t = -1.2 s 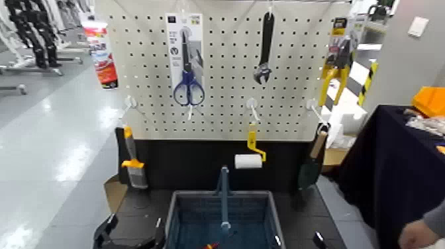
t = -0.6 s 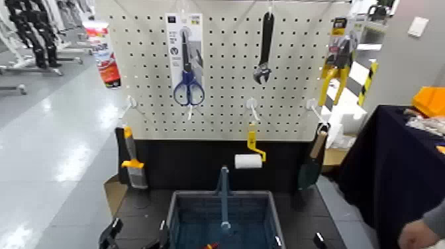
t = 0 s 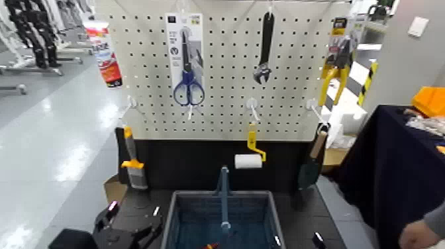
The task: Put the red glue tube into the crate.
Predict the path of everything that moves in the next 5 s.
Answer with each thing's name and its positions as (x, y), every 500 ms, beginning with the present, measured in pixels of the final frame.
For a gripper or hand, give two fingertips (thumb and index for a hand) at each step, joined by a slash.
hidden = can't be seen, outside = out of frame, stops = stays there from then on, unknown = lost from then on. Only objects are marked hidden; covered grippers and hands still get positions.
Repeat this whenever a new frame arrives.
red and white glue tube: (105, 58) (105, 58) (105, 59) (104, 59) (104, 59) (104, 58) (104, 58) (104, 58) (106, 56) (103, 46) (103, 29)
human hand: (401, 243)/(405, 248) (402, 243)/(406, 248) (402, 244)/(407, 248) (404, 245)/(408, 248) (405, 246)/(409, 248) (409, 244)/(413, 248) (412, 244)/(415, 248) (412, 243)/(416, 248) (411, 241)/(415, 247) (409, 239)/(412, 245) (408, 238)/(411, 245)
robot's left gripper: (118, 208)/(160, 213) (103, 181)/(140, 189) (84, 151)/(118, 159) (66, 124)/(97, 134) (72, 107)/(98, 119) (82, 86)/(104, 101) (96, 76)/(115, 92) (109, 71)/(124, 85) (119, 73)/(123, 76) (116, 66)/(118, 68) (112, 38)/(115, 40)
robot's right gripper: (275, 244)/(315, 238) (275, 244)/(315, 239) (274, 243)/(314, 238) (271, 242)/(310, 236) (269, 240)/(308, 234) (267, 239)/(305, 233) (266, 239)/(304, 232) stops

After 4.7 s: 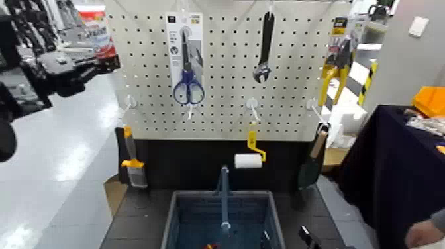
red and white glue tube: (100, 39) (106, 23) (125, 32) (148, 54) (165, 86) (182, 119) (190, 146) (196, 172) (204, 196) (219, 215) (234, 233)
robot's left gripper: (114, 55)/(116, 57) (119, 37)/(121, 39) (138, 46)/(140, 48) (162, 72)/(163, 74) (179, 104)/(181, 105) (194, 134)/(196, 135) (202, 169)/(204, 170) (205, 193)/(206, 194) (207, 206)/(208, 207) (207, 211)/(209, 213) (198, 200)/(210, 212)

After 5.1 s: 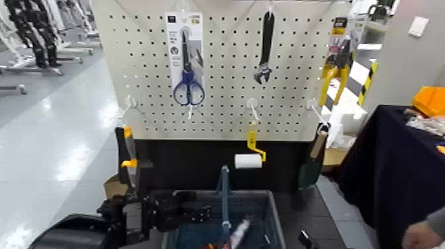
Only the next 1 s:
robot's left gripper: (195, 197)/(209, 211) (182, 179)/(203, 197) (143, 184)/(179, 193)

